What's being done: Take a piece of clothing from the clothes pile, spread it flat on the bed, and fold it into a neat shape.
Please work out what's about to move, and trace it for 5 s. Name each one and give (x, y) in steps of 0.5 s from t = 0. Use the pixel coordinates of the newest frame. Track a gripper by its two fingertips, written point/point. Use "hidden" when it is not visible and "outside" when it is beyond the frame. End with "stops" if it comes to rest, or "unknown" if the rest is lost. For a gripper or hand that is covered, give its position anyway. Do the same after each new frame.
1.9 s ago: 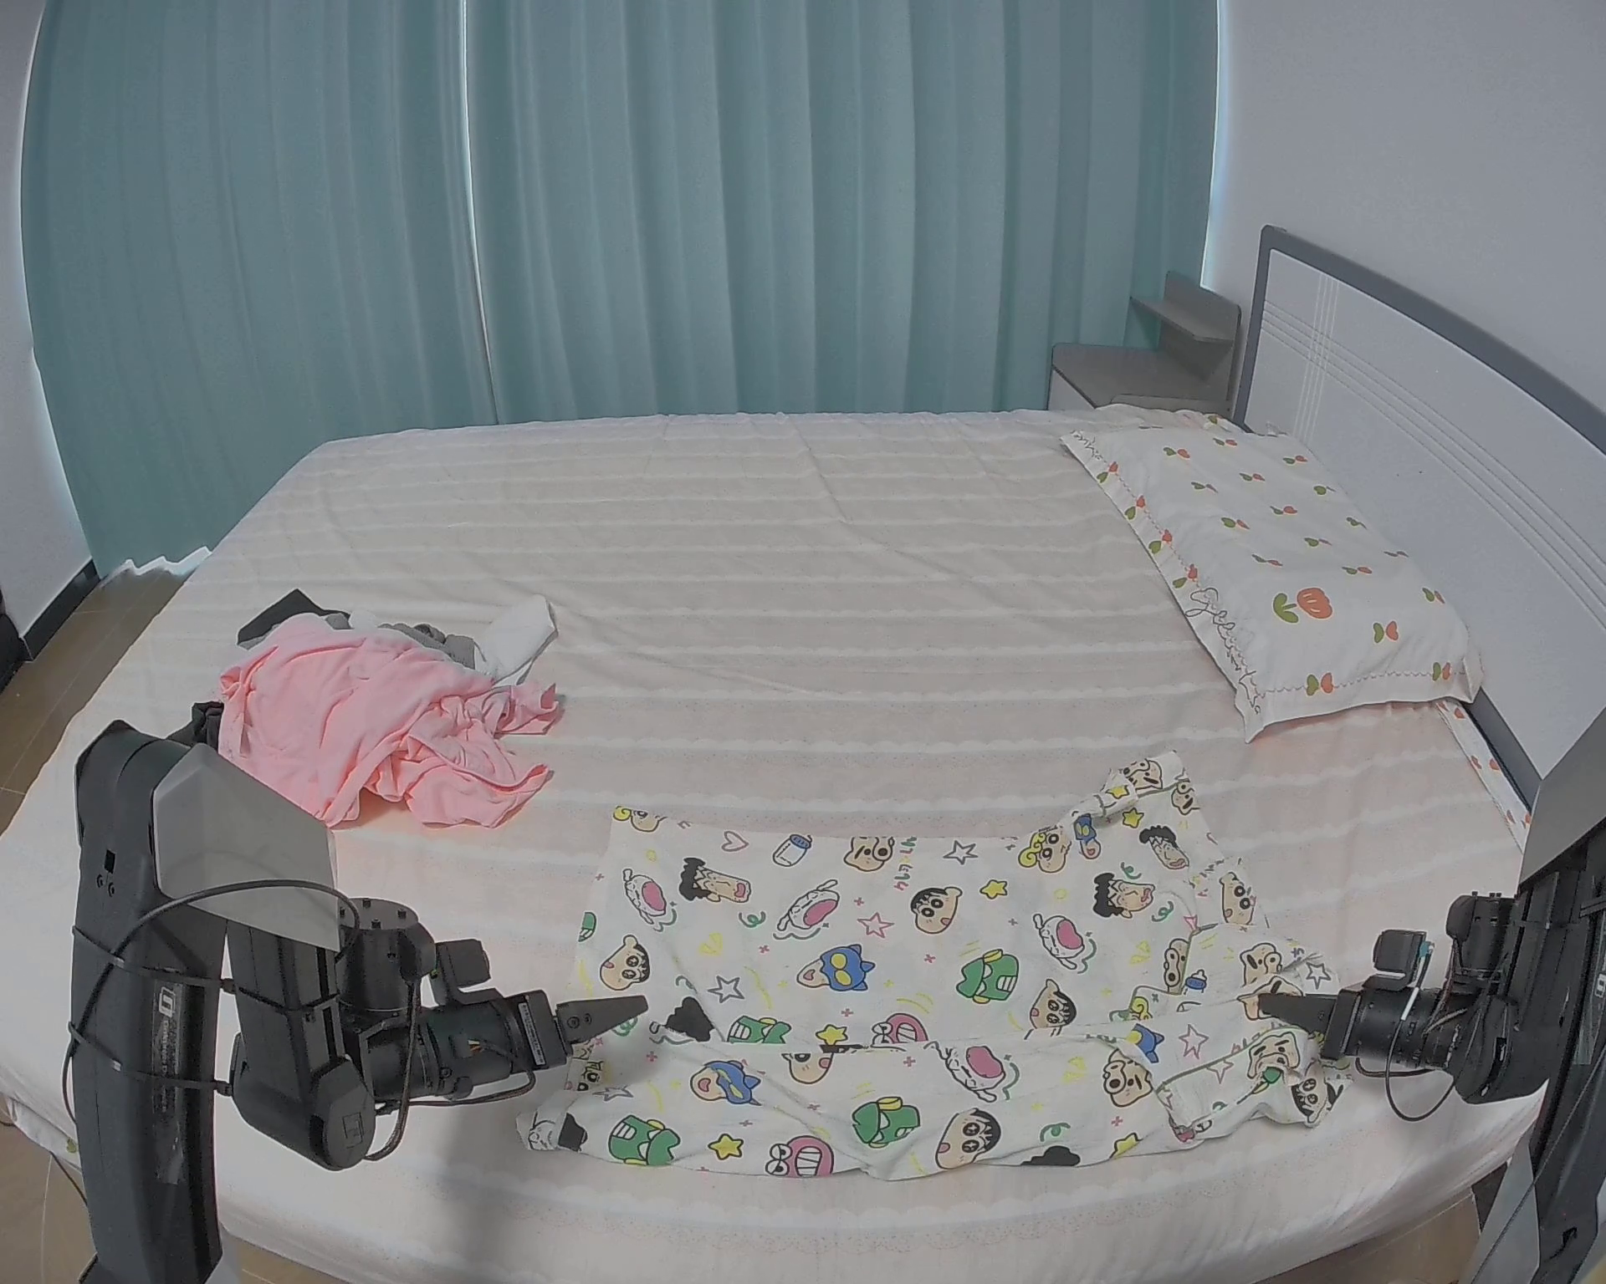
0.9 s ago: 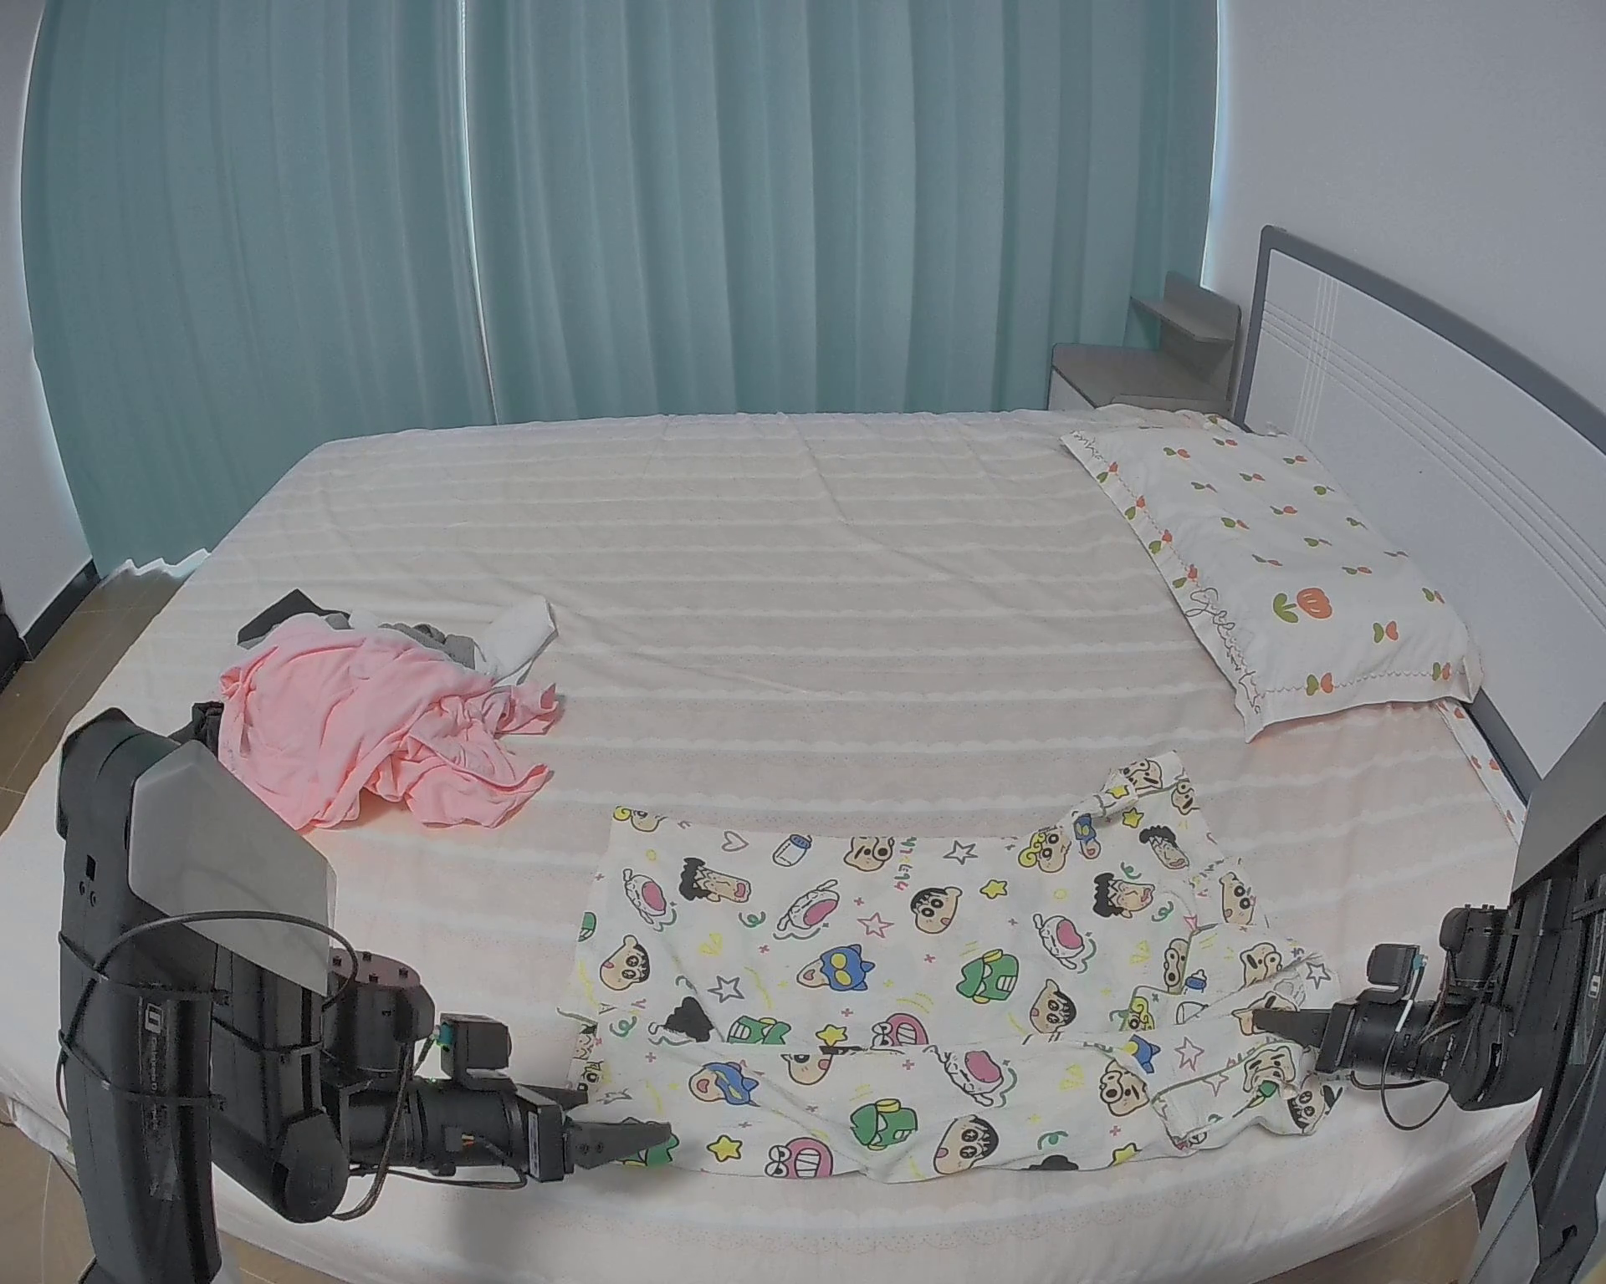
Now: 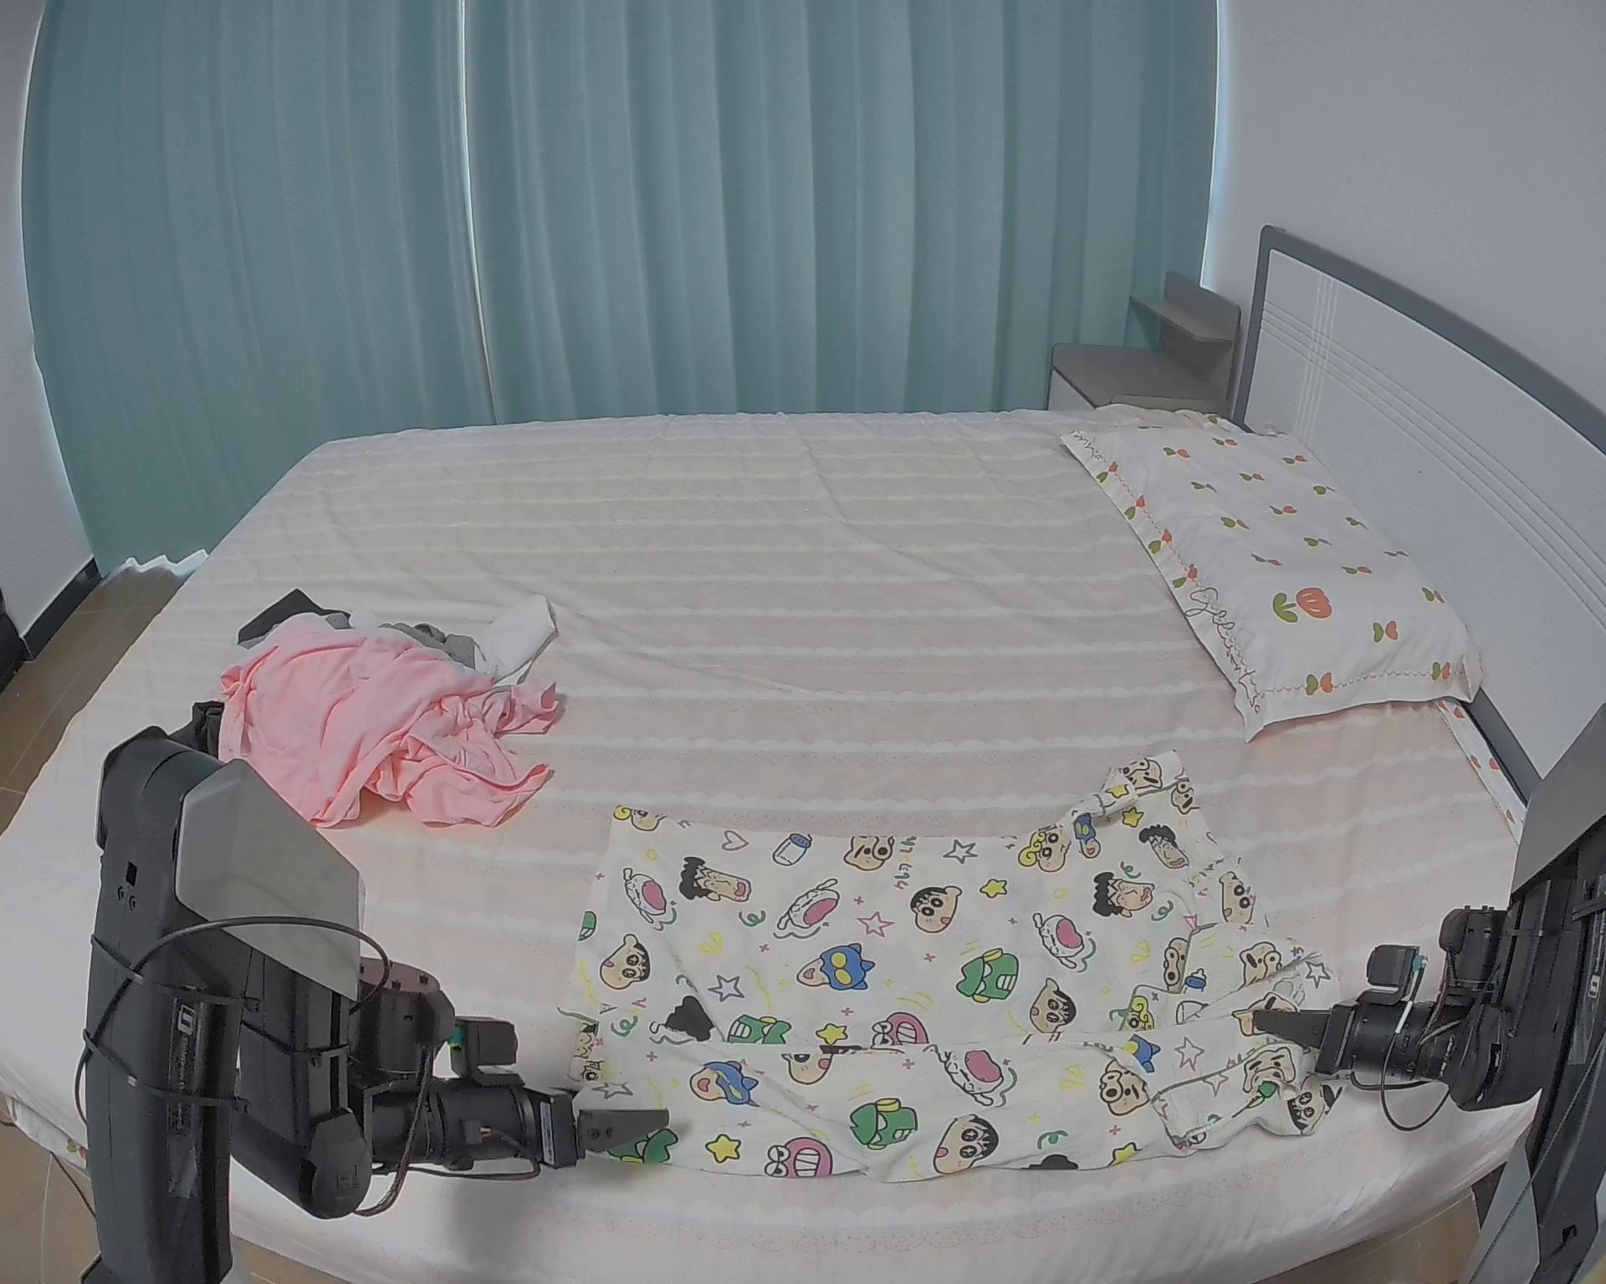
robot's left gripper: (580, 1089)/(664, 1108) (578, 1037)/(662, 1056) (581, 1027)/(666, 1044) (604, 1066)/(690, 1084) (587, 1089)/(675, 1117) (613, 1069)/(703, 1097) (616, 1087)/(620, 1088) (603, 1105)/(607, 1106) (551, 1087)/(642, 1110) (552, 1003)/(640, 998) (595, 1042)/(685, 1044)

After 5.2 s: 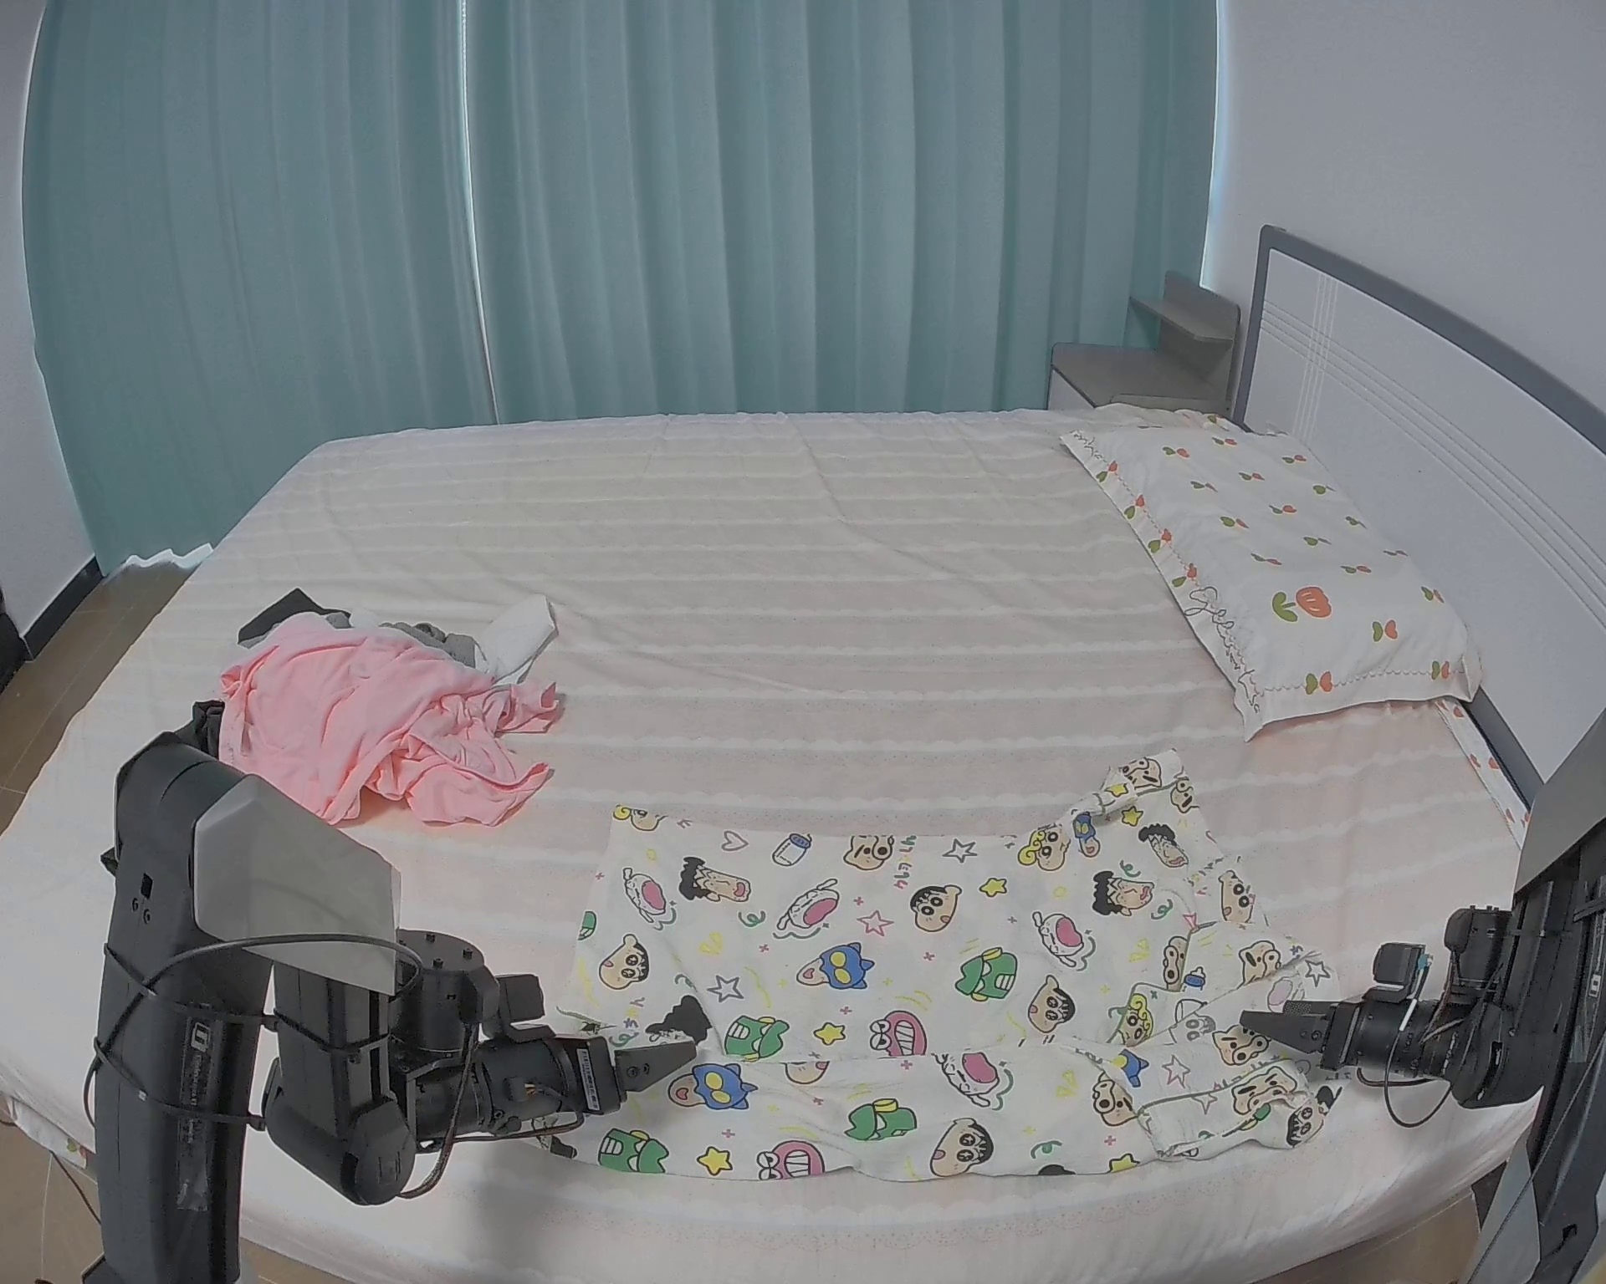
robot's left gripper: (600, 1045)/(689, 1047) (633, 1038)/(639, 1038) (605, 1023)/(609, 1023) (597, 994)/(601, 993) (574, 998)/(626, 993) (529, 951)/(616, 926) (518, 918)/(603, 878) (546, 884)/(634, 847) (579, 836)/(673, 821) (609, 834)/(699, 823) (643, 820)/(647, 819)
robot's right gripper: (1245, 1017)/(1287, 1009) (1245, 1019)/(1287, 1011) (1244, 1020)/(1286, 1011) (1244, 1019)/(1287, 1010) (1248, 1014)/(1290, 1005) (1279, 986)/(1321, 980) (1281, 982)/(1324, 975) (1280, 983)/(1323, 976) (1276, 993)/(1319, 986) (1270, 1000)/(1313, 992) (1272, 973)/(1317, 968)

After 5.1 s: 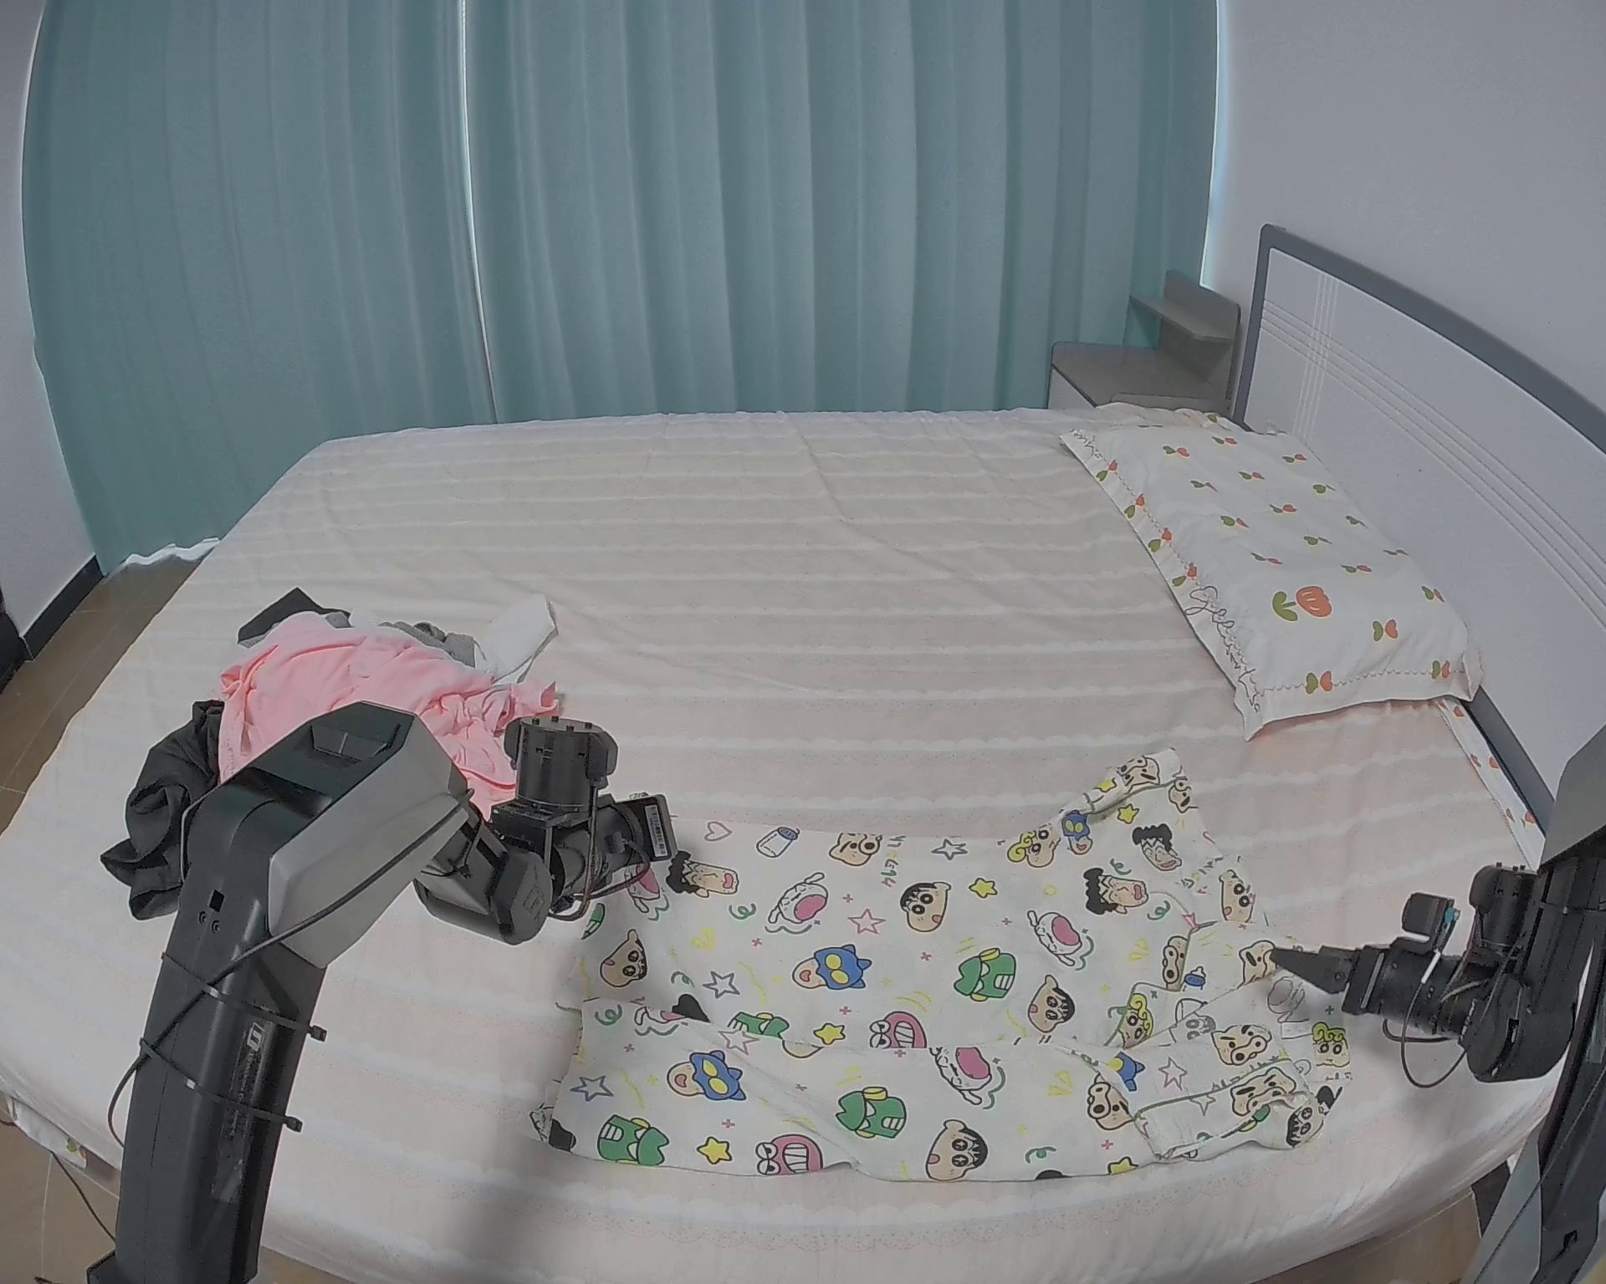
white cartoon-print shirt: (931, 991) (931, 991) (931, 991) (931, 991) (931, 991) (931, 991) (934, 991) (936, 1007) (939, 1038) (943, 1052) (944, 1053)
robot's left gripper: (639, 816)/(643, 816) (630, 808)/(635, 807) (631, 809)/(635, 808) (628, 802)/(632, 801) (628, 807)/(632, 806) (619, 801)/(624, 800) (606, 800)/(611, 799) (605, 831)/(610, 830) (593, 903)/(599, 903) (596, 982)/(612, 984) (537, 1004)/(641, 1004)
robot's right gripper: (1274, 938)/(1322, 941) (1207, 813)/(1266, 828) (1141, 804)/(1206, 822) (1137, 812)/(1201, 829) (1162, 789)/(1164, 789) (1174, 795)/(1175, 796) (1212, 799)/(1213, 799) (1237, 847)/(1238, 847) (1244, 920)/(1245, 921) (1237, 990)/(1239, 990) (1227, 1024)/(1269, 1014)

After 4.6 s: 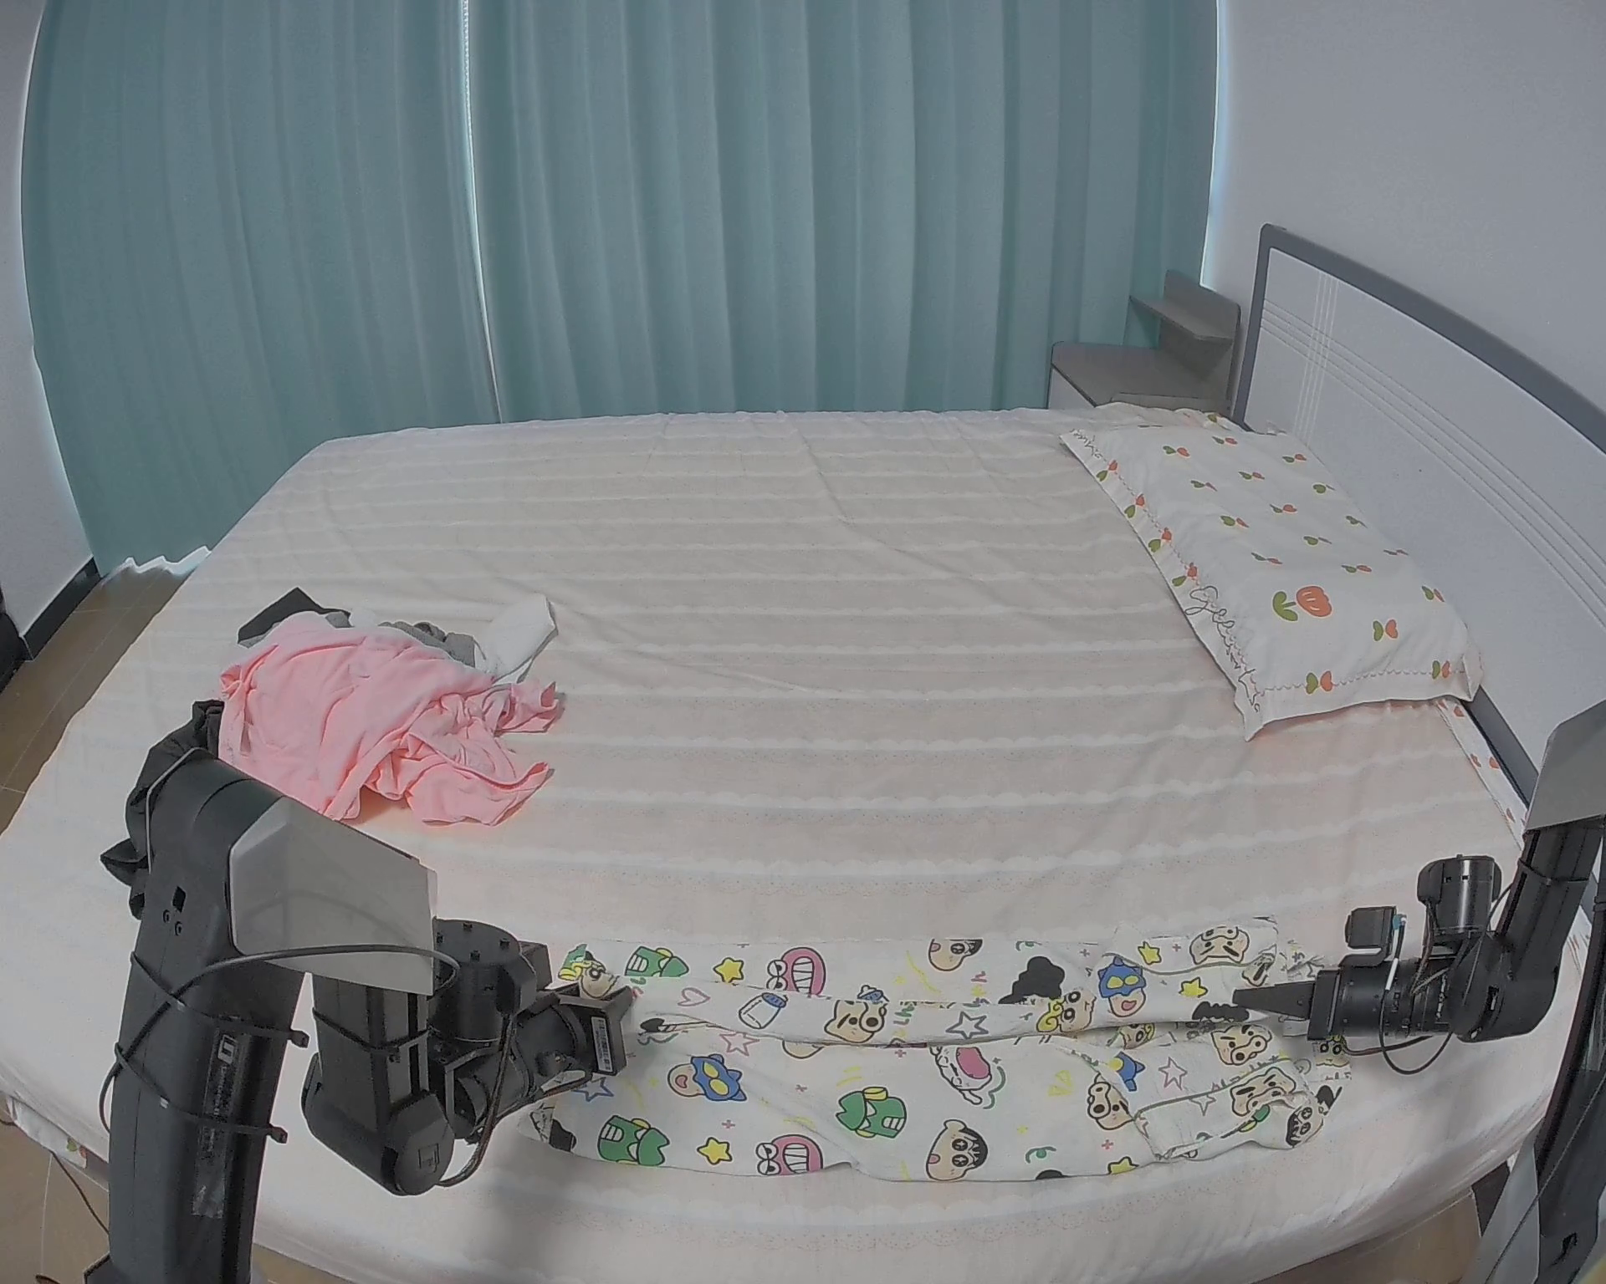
robot's left gripper: (578, 989)/(630, 995) (528, 1004)/(630, 997) (459, 921)/(521, 849) (480, 934)/(508, 833) (499, 968)/(531, 870) (502, 972)/(535, 875) (504, 974)/(538, 878) stops
robot's right gripper: (1237, 997)/(1239, 997) (1236, 1022)/(1278, 1014) (1283, 979)/(1323, 983) (1246, 935)/(1292, 955) (1231, 956)/(1281, 970) (1199, 987)/(1251, 996) (1241, 977)/(1244, 977) (1259, 982)/(1261, 983) (1264, 992)/(1266, 993) (1256, 956)/(1313, 969) (1182, 929)/(1253, 935)

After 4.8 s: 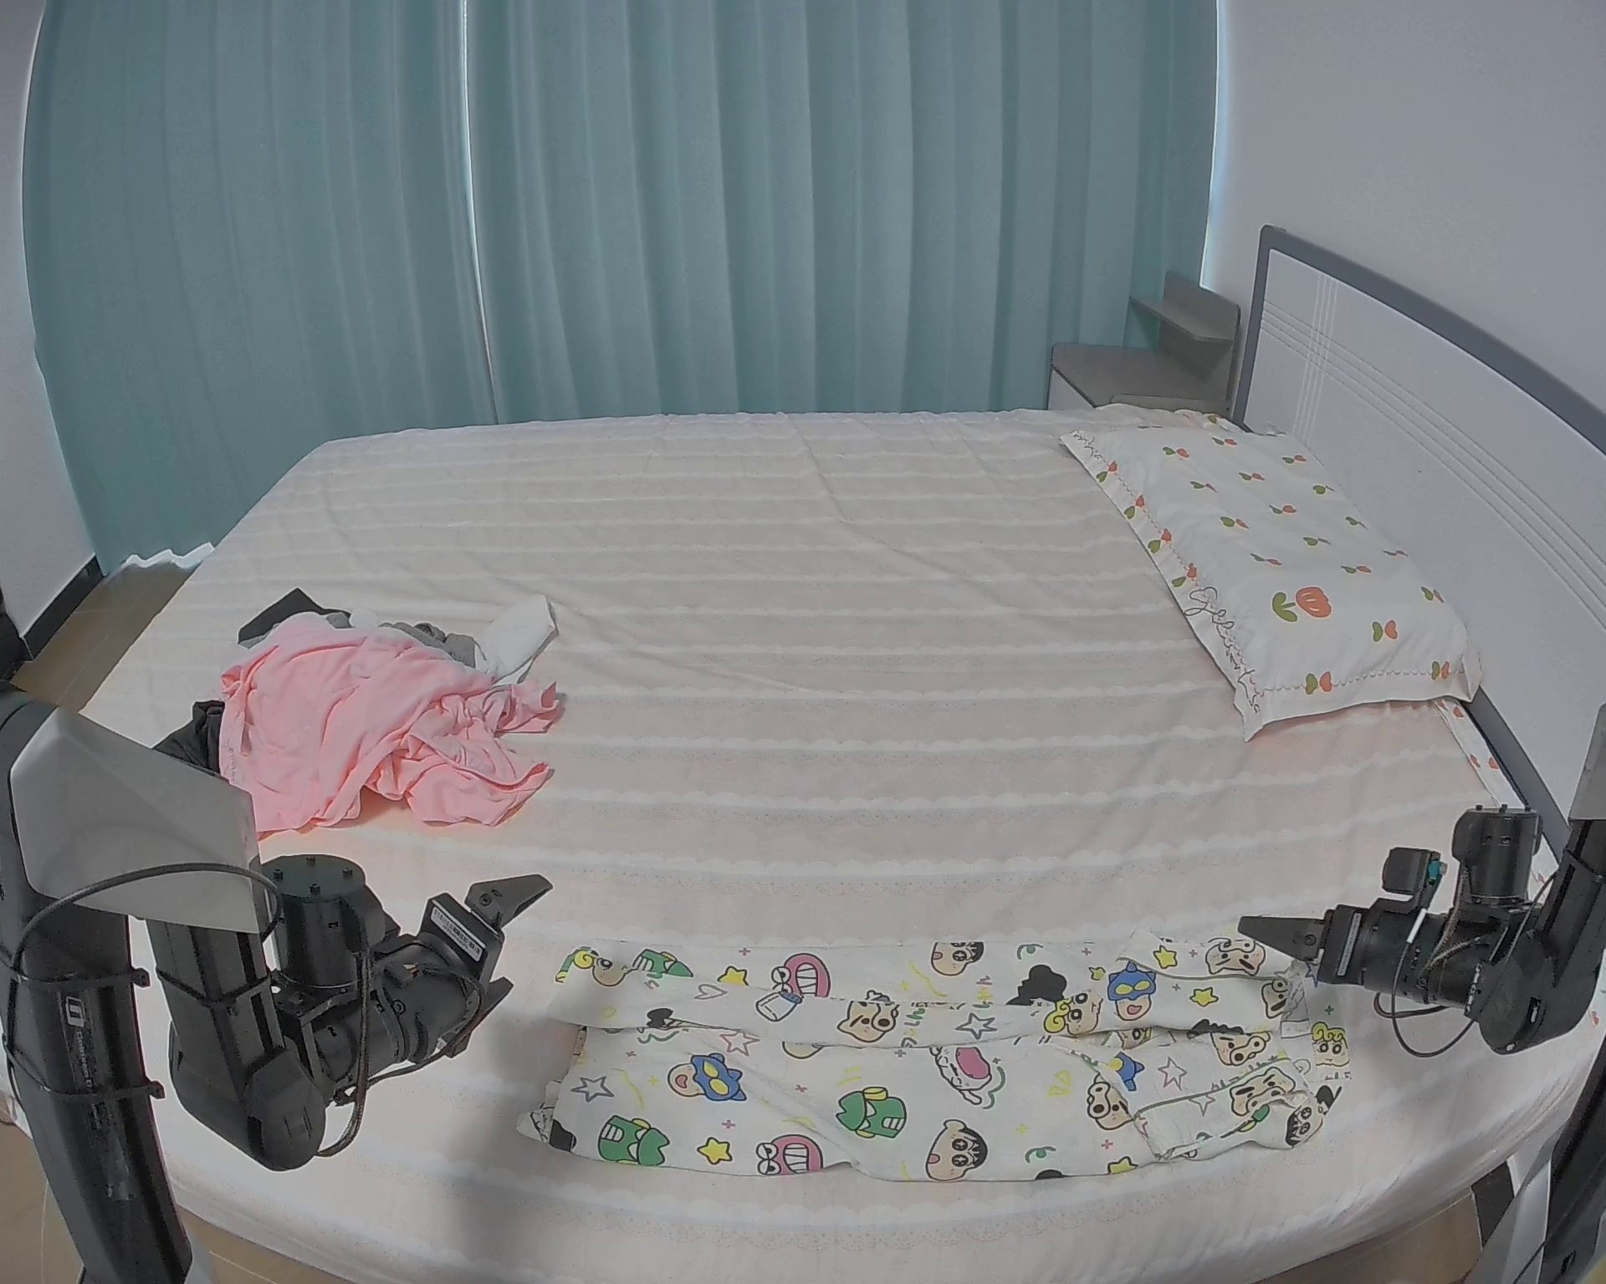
robot's left gripper: (507, 980)/(544, 886) (507, 981)/(544, 887) (507, 981)/(544, 887) (506, 982)/(544, 889) (506, 983)/(544, 889) (507, 982)/(545, 889) (507, 982)/(545, 889) (507, 983)/(545, 890) (510, 985)/(553, 894) (543, 973)/(629, 924) (549, 930)/(642, 929)
robot's right gripper: (1234, 921)/(1299, 927) (1141, 957)/(1212, 968) (1166, 954)/(1238, 968) (1262, 1033)/(1332, 1050) (1264, 1058)/(1336, 1069) (1281, 1079)/(1287, 1079) (1289, 1093)/(1293, 1093) (1304, 1099)/(1308, 1098) (1268, 1075)/(1343, 1084) (1261, 1068)/(1303, 1096) (1257, 1146)/(1293, 1143)

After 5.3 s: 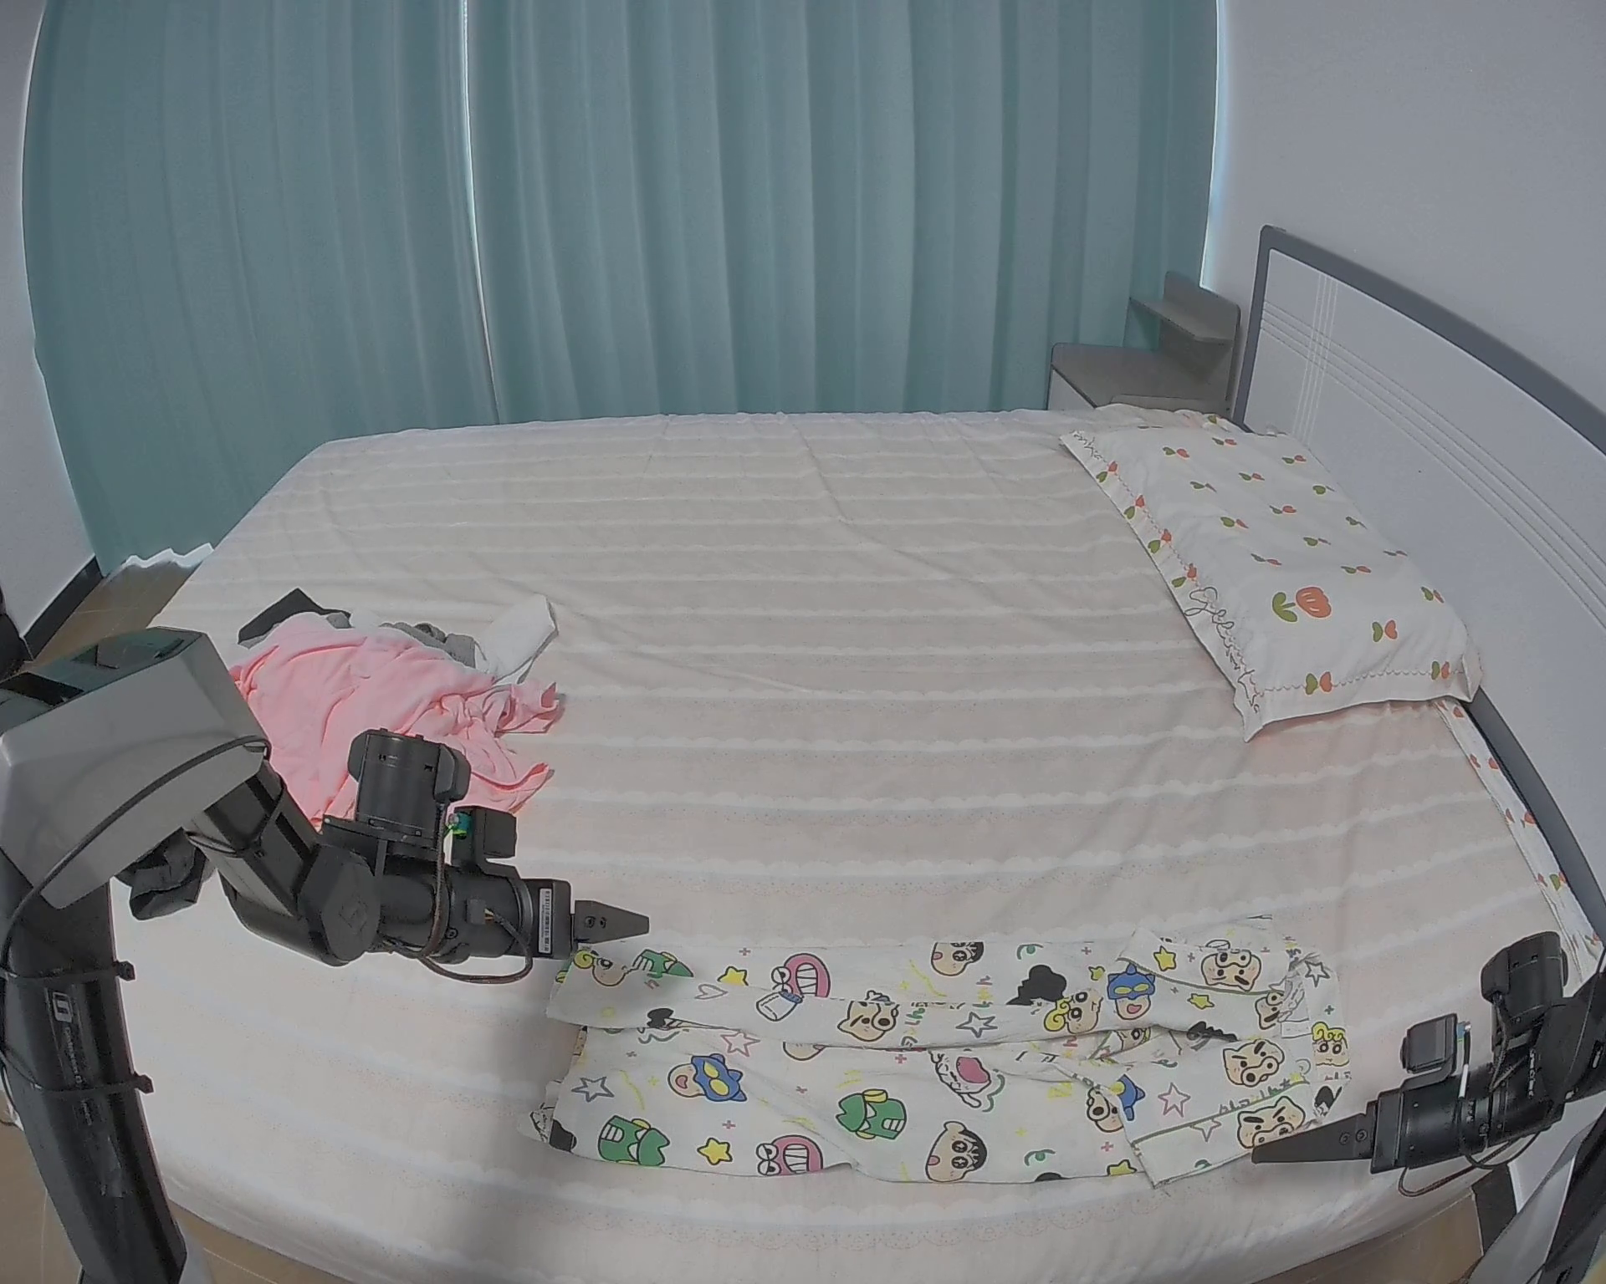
robot's left gripper: (554, 926)/(645, 930) (583, 965)/(675, 973) (609, 989)/(624, 991) (598, 968)/(602, 969) (600, 860)/(604, 860) (624, 810)/(628, 811) (621, 790)/(625, 791) (589, 844)/(594, 845) (569, 953)/(574, 954) (534, 1021)/(574, 1034) (509, 1061)/(591, 1080)

